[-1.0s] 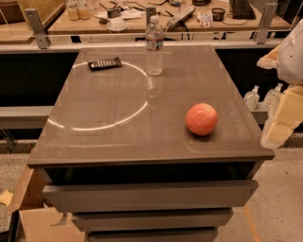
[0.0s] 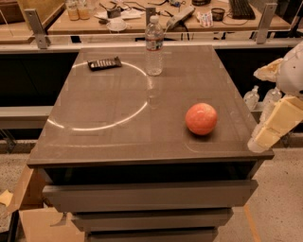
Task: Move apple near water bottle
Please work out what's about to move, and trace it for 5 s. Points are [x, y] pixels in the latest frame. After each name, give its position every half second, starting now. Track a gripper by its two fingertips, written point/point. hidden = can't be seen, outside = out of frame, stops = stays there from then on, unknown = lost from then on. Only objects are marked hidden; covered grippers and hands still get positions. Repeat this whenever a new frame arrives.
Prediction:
red apple: [201, 119] [201, 119] [201, 119] [201, 119] [201, 119] [201, 119] [201, 119] [198, 114] [199, 93] [195, 79] [185, 69]
robot gripper: [253, 148]/[255, 74] [238, 149]/[246, 79] [223, 151]/[237, 84] [218, 149]/[236, 87] [210, 147]/[229, 89] [199, 145]/[218, 95] [187, 141]/[204, 102] [186, 125]/[197, 99] [186, 102]/[200, 80] [182, 86]/[198, 67] [171, 75]/[188, 58]

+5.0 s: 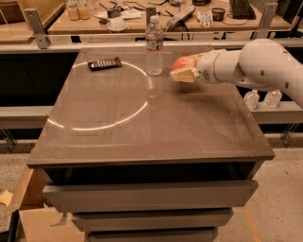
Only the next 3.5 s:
red apple: [185, 69] [178, 69] [172, 70] [171, 71] [169, 71] stops
robot gripper: [171, 75]/[188, 58] [166, 75]/[183, 59] [160, 76]/[177, 60] [158, 78]/[179, 59] [153, 87]/[187, 57] [157, 90]/[193, 56] [178, 94]/[217, 57] [196, 96]/[238, 58]

